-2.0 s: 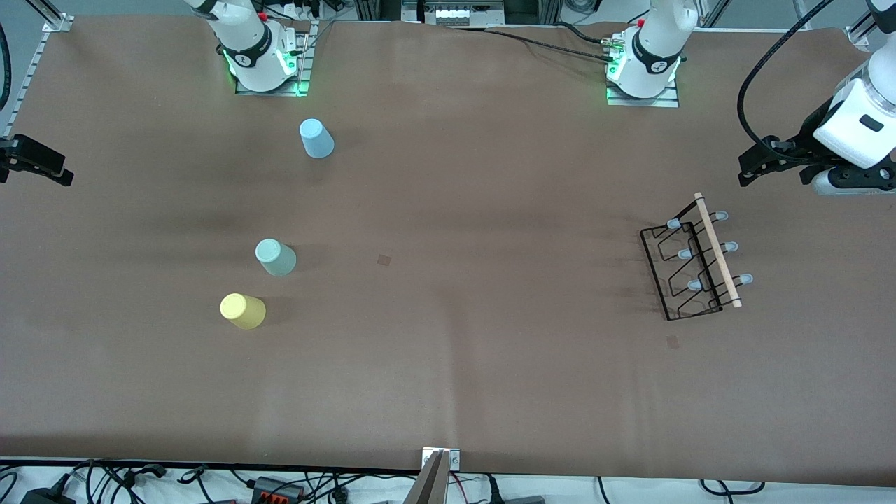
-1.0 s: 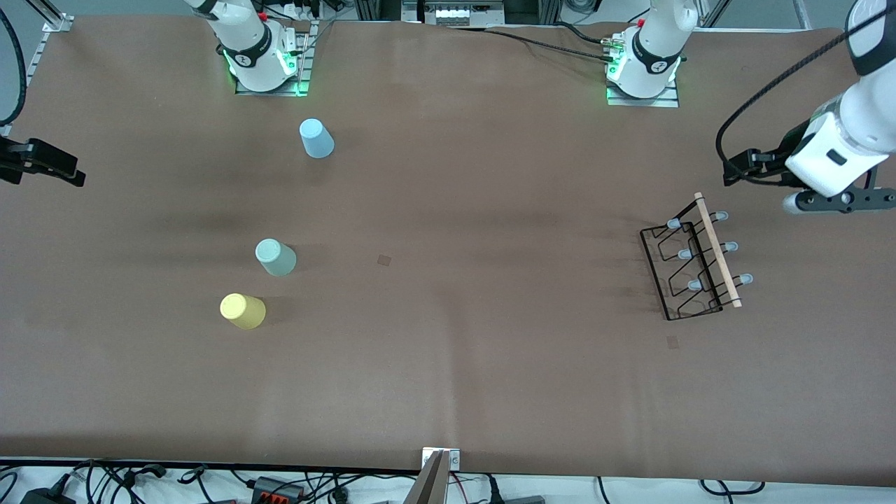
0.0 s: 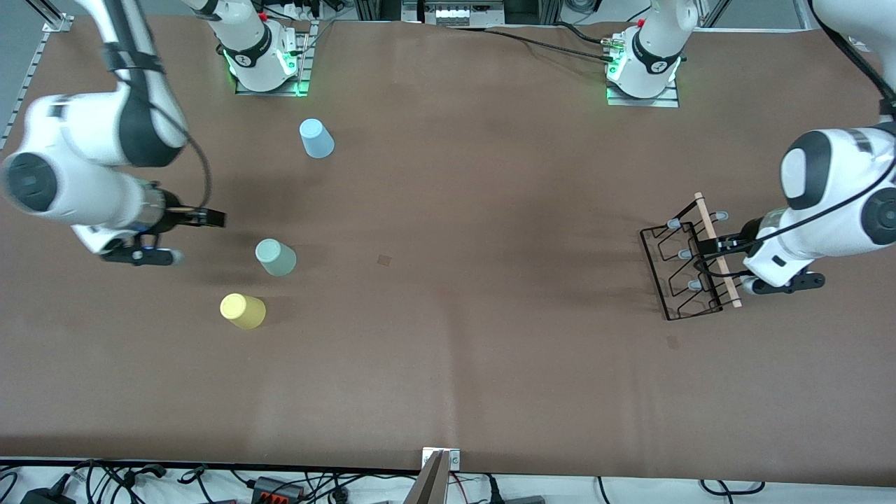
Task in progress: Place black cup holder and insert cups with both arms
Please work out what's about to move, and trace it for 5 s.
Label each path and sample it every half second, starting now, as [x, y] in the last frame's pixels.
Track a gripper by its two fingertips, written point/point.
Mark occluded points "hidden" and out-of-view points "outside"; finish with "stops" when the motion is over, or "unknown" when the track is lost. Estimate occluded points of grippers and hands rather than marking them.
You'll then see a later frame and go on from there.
black wire cup holder with wooden handle: [693, 259] [693, 259] [688, 258] [657, 252] [557, 239] [499, 231] [473, 228] [462, 227] stops
pale green cup: [276, 256] [276, 256] [276, 256] [276, 256] [276, 256] [272, 255] [261, 250] [243, 239] [250, 230] [287, 216] [347, 207]
robot's left gripper: [701, 249]/[741, 244] [698, 251]/[723, 248] [708, 249]/[715, 248] [674, 238]/[681, 239] [565, 220]/[572, 222] [488, 210]/[495, 211] [461, 210]/[468, 210] [450, 215]/[473, 215] [505, 228]/[553, 226] [657, 229]/[710, 235] [727, 219]/[782, 226]
robot's right gripper: [178, 220]/[220, 223] [238, 231]/[276, 238] [231, 249]/[267, 255] [243, 253]/[279, 258] [251, 250]/[287, 254] [258, 252]/[283, 255] [250, 252]/[276, 254] [221, 229]/[249, 231] [221, 228]/[249, 230] [300, 183]/[328, 192] [400, 155]/[425, 167]

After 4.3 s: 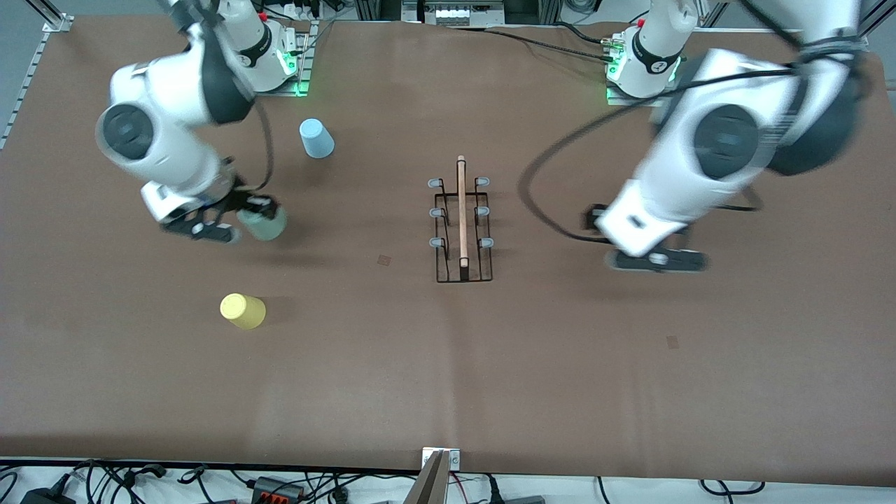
pale green cup: [262, 220] [322, 211] [382, 202] [438, 193] stops
yellow cup: [242, 311] [242, 311] [242, 311] [242, 311] [242, 311] [242, 311] [242, 311] [242, 311] [238, 313] [255, 308] [320, 283]
robot's left gripper: [597, 229]/[649, 231] [714, 224]/[768, 231] [747, 215]/[805, 220] [754, 188]/[813, 191] [754, 186]/[812, 189] [752, 185]/[811, 189] [752, 185]/[810, 188] [751, 185]/[810, 188] [743, 183]/[800, 187] [745, 188]/[804, 192] [746, 190]/[805, 194]
robot's right gripper: [244, 210]/[272, 215] [365, 156]/[391, 168] [417, 157]/[440, 170] [415, 155]/[448, 172] [329, 195]/[370, 205] [197, 258]/[241, 258] [204, 297]/[245, 292] [218, 308]/[257, 302] [223, 312]/[256, 306] [213, 309]/[242, 302] [300, 244]/[332, 247]

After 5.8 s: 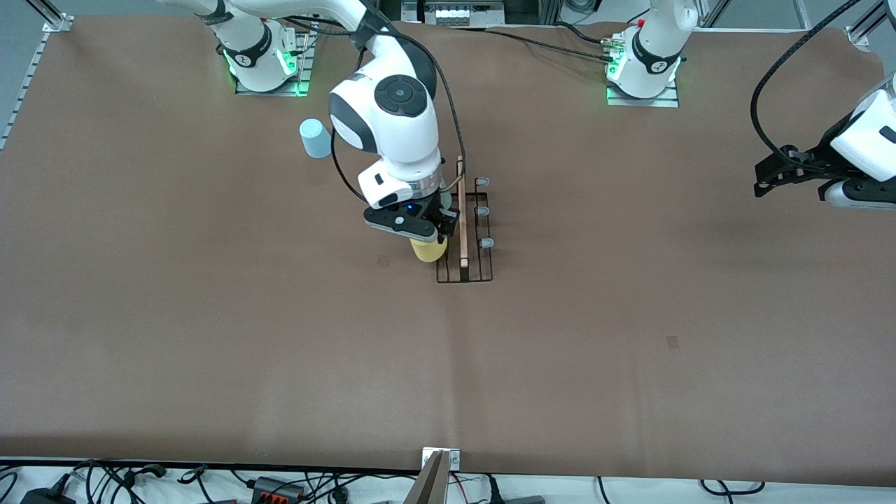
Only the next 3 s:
robot's right gripper: [412, 232]/[440, 240] [419, 231]/[455, 240] [297, 244]/[342, 259] [65, 226]/[118, 235] [20, 164]/[72, 172] [42, 170]/[97, 175] [37, 171]/[93, 176]

